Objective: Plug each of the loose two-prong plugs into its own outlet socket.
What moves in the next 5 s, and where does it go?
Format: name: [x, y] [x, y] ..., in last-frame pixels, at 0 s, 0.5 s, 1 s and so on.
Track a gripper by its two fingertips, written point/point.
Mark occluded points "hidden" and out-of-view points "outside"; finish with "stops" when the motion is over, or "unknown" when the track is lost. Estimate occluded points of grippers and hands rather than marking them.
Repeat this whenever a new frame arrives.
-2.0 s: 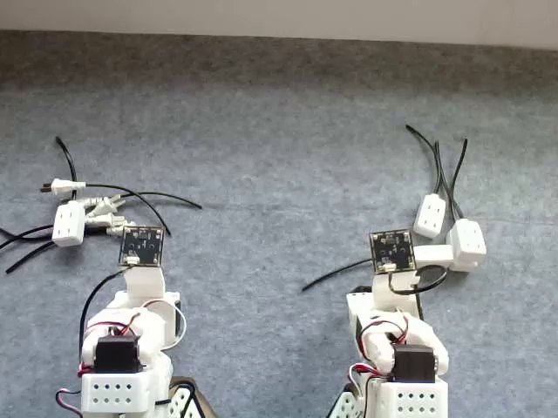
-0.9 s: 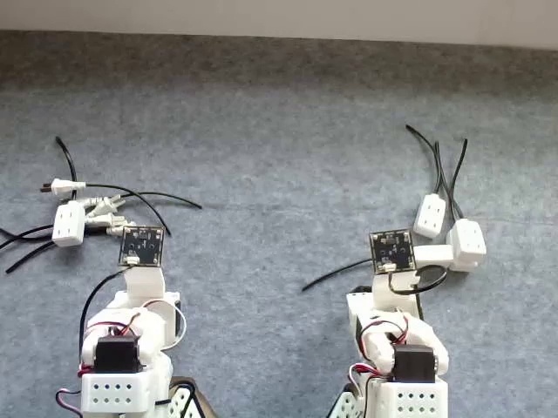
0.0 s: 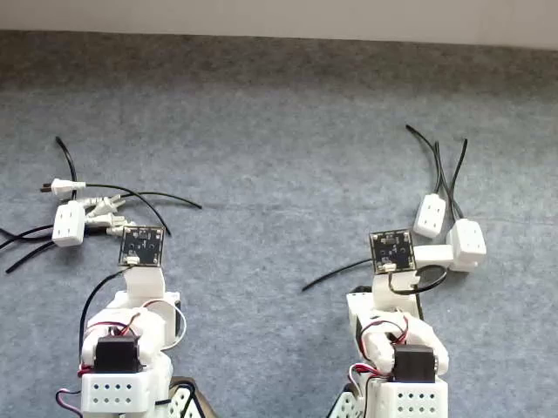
right gripper: [364, 287]/[371, 287] [364, 287]/[371, 287] [364, 287]/[371, 287] [364, 287]/[371, 287] [364, 287]/[371, 287] [369, 268]/[376, 268] [428, 211]/[463, 217] [521, 172]/[556, 192] [480, 180]/[525, 186] [461, 215]/[507, 218] [454, 234]/[497, 239]

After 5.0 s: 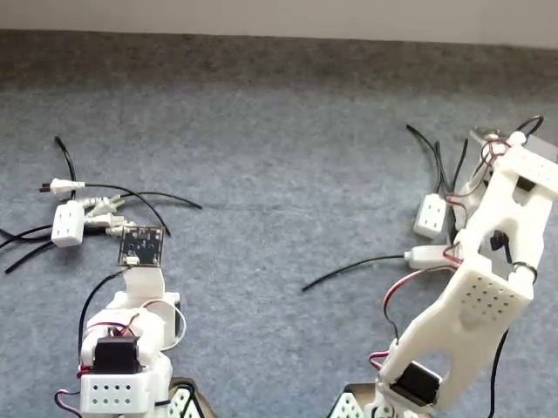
white outlet socket with black cord: [468, 239] [452, 207] [323, 150] [321, 185] stops
left gripper: [150, 294]/[157, 294] [150, 294]/[157, 294] [150, 294]/[157, 294] [150, 294]/[157, 294] [150, 294]/[157, 294] [150, 294]/[157, 294] [150, 294]/[157, 294] [152, 292]/[159, 292] [157, 285]/[164, 286] [120, 230]/[127, 230] [82, 182]/[97, 177]
right gripper: [454, 234]/[497, 239] [438, 205]/[468, 210] [308, 152]/[338, 155] [307, 179]/[337, 191] [323, 158]/[363, 172] [425, 115]/[457, 135] [482, 91]/[504, 108] [479, 134]/[488, 148] [414, 236]/[421, 240] [386, 272]/[392, 273] [378, 272]/[384, 273]

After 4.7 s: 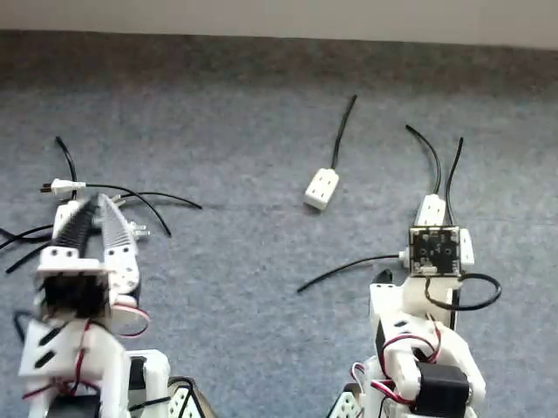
left gripper: [94, 196]/[101, 194] [74, 173]/[94, 166] [57, 159]/[87, 148] [55, 180]/[84, 168] [52, 190]/[71, 174] [51, 194]/[62, 176] [53, 196]/[61, 179] [55, 198]/[61, 182] [64, 195]/[71, 183] [85, 182]/[97, 182] [105, 181]/[121, 189]
right gripper: [385, 270]/[391, 271] [373, 274]/[379, 274] [363, 277]/[370, 277] stops

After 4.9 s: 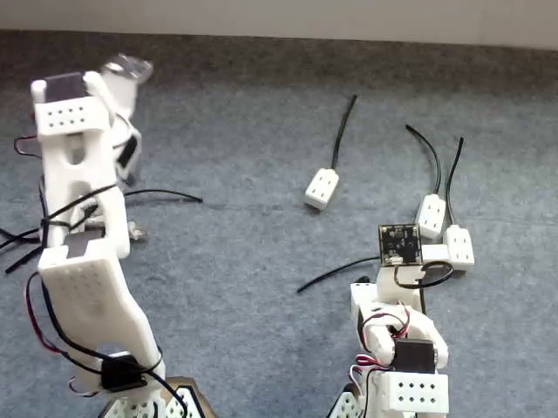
white two-prong plug with black cord: hidden hidden hidden hidden hidden hidden [276, 263] [274, 242] [276, 225] [280, 223] hidden
left gripper: [101, 172]/[117, 180] [123, 214]/[137, 223] [145, 255]/[157, 266] [167, 297]/[177, 309] [199, 286]/[210, 299] [231, 276]/[242, 288] [259, 261]/[275, 276] [265, 236]/[288, 247] [265, 221]/[291, 228] [269, 219]/[295, 226] [273, 221]/[297, 229]
right gripper: [363, 277]/[369, 277] [363, 276]/[369, 276] [363, 275]/[369, 275] [363, 274]/[369, 274] [363, 274]/[369, 274] [363, 274]/[369, 274] [363, 274]/[369, 274] [367, 253]/[373, 253] [336, 218]/[341, 218] [278, 198]/[284, 196] [268, 189]/[274, 186]

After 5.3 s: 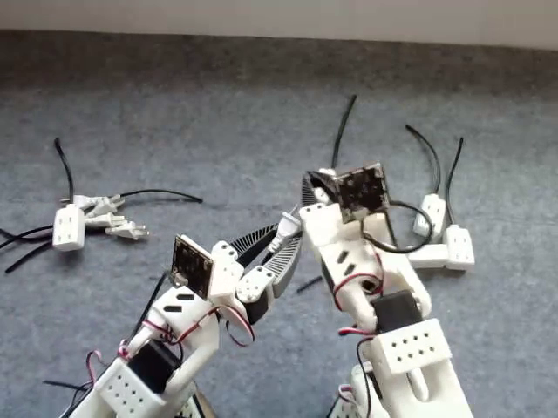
white two-prong plug with black cord: [285, 230] [260, 244] hidden hidden hidden [261, 229] [262, 223] stops
left gripper: [279, 224]/[301, 233] [280, 219]/[289, 225] [271, 230]/[283, 238] [257, 250]/[281, 267] [228, 249]/[259, 264] [228, 219]/[260, 227] [228, 213]/[256, 219] [228, 221]/[254, 221] [249, 233]/[278, 228] [249, 225]/[274, 221] [251, 219]/[273, 215]
right gripper: [304, 172]/[310, 171] [333, 171]/[339, 169] [350, 201]/[357, 200] [360, 253]/[367, 253] [363, 274]/[369, 274] stops

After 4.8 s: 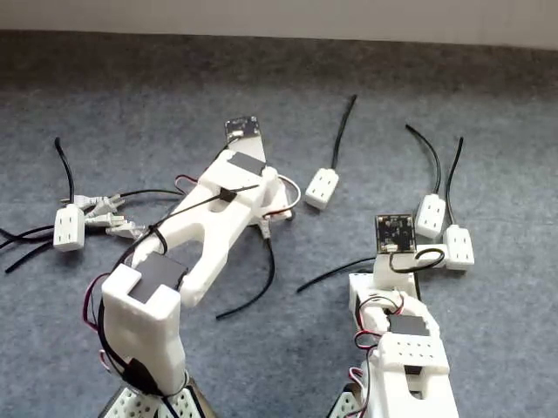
white two-prong plug with black cord: [262, 223] [266, 221] [270, 219] [273, 216] [271, 208] [267, 195] [264, 183] [265, 172] [276, 179] hidden hidden
left gripper: [249, 220]/[272, 216] [255, 218]/[275, 215] [260, 215]/[278, 213] [264, 212]/[281, 212] [264, 203]/[280, 204] [261, 187]/[277, 192] [258, 176]/[274, 181] [258, 169]/[277, 171] [267, 178]/[289, 178] [278, 188]/[299, 188] [284, 193]/[304, 194]
right gripper: [363, 274]/[369, 274] [363, 274]/[369, 274] [363, 274]/[369, 274] [363, 274]/[369, 274] [363, 274]/[369, 274] [363, 274]/[369, 274] [361, 273]/[367, 272] [360, 268]/[366, 267] [356, 216]/[363, 214] [343, 180]/[349, 178] [324, 174]/[331, 172]

